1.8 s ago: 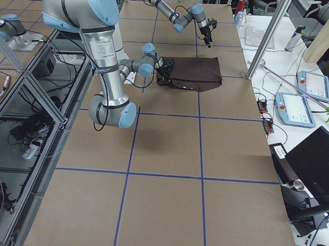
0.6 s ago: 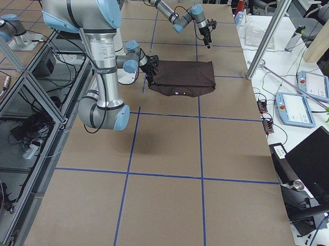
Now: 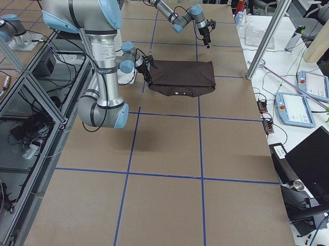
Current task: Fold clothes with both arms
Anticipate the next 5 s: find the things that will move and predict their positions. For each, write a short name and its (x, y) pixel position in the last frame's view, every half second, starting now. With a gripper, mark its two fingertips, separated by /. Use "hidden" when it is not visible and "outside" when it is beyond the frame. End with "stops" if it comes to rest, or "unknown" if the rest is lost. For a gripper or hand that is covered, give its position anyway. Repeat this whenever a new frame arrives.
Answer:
robot's left gripper: (210, 43)/(209, 49) (210, 43)/(208, 49) (209, 44)/(208, 49) (209, 44)/(208, 49) (209, 44)/(208, 49) (209, 44)/(207, 49) (191, 50)/(190, 53) (165, 56)/(166, 58) (154, 62)/(155, 63) (152, 63)/(153, 64) (150, 63)/(151, 64)
robot's right gripper: (151, 80)/(152, 84) (151, 81)/(151, 81) (152, 81)/(152, 81) (151, 87)/(151, 87) (149, 89)/(149, 89) (151, 79)/(150, 85) (155, 70)/(153, 81) (158, 69)/(155, 80) stops

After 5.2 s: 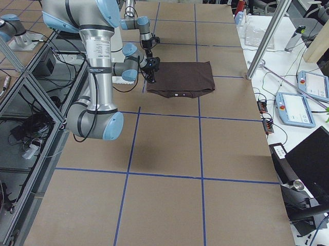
robot's left gripper: (150, 63)/(151, 64) (149, 64)/(150, 65) (150, 64)/(150, 65) (150, 64)/(150, 64) (150, 64)/(150, 64) (150, 64)/(150, 64) (149, 64)/(150, 64) (150, 64)/(150, 64) (149, 64)/(149, 64) (149, 64)/(150, 64) (148, 58)/(148, 58)
robot's right gripper: (158, 70)/(155, 82) (158, 70)/(155, 82) (158, 71)/(155, 82) (160, 72)/(156, 81) (158, 80)/(154, 87) (156, 84)/(152, 91) (155, 85)/(151, 92) (155, 86)/(151, 92) (154, 88)/(152, 91) (153, 88)/(153, 89) (154, 80)/(153, 80)

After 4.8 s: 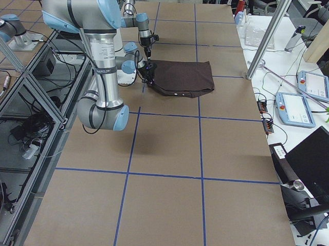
dark brown shirt: (181, 78) (177, 77) (174, 75) (170, 73) (172, 74) stops
robot's left gripper: (149, 62)/(149, 62) (143, 43)/(143, 43) (149, 39)/(149, 40) (171, 46)/(171, 46) (181, 53)/(181, 53) (182, 55)/(182, 55) (182, 56)/(182, 56) (183, 50)/(183, 55) stops
robot's right gripper: (154, 84)/(153, 85) (149, 69)/(149, 70) (151, 68)/(151, 68) (169, 72)/(168, 72) (180, 79)/(180, 79) (182, 81)/(182, 82) (184, 82)/(183, 82) (183, 73)/(180, 80) (173, 71)/(171, 79) (171, 75)/(170, 82) (178, 79)/(177, 86)

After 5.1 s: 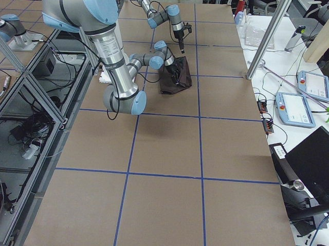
dark brown shirt: (175, 75) (175, 75) (175, 75) (175, 75) (175, 75) (175, 75) (176, 75) (179, 73) stops
robot's left gripper: (183, 49)/(183, 54) (183, 48)/(183, 53) (182, 50)/(182, 55) (180, 57)/(180, 63) (177, 60)/(177, 65) (178, 63)/(178, 66) (183, 62)/(183, 64) (194, 60)/(194, 60) (200, 55)/(200, 56) (200, 48)/(200, 54) (196, 37)/(194, 43)
robot's right gripper: (180, 79)/(179, 86) (198, 81)/(196, 89) (208, 82)/(207, 90) (207, 79)/(206, 88) (207, 80)/(206, 88) (207, 80)/(206, 89) (207, 81)/(205, 89) (207, 81)/(205, 89) (206, 80)/(205, 89) (205, 82)/(204, 90) (207, 93)/(209, 102)

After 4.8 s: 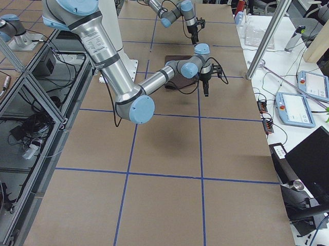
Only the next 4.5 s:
robot's left gripper: (197, 42)/(196, 48) (195, 27)/(192, 33) (193, 7)/(189, 13) outside/(185, 4) outside/(179, 2) outside/(179, 0) stops
robot's right gripper: (206, 88)/(207, 97) (206, 107)/(210, 118) (191, 143)/(197, 158) (170, 160)/(172, 177) (169, 147)/(169, 164) stops

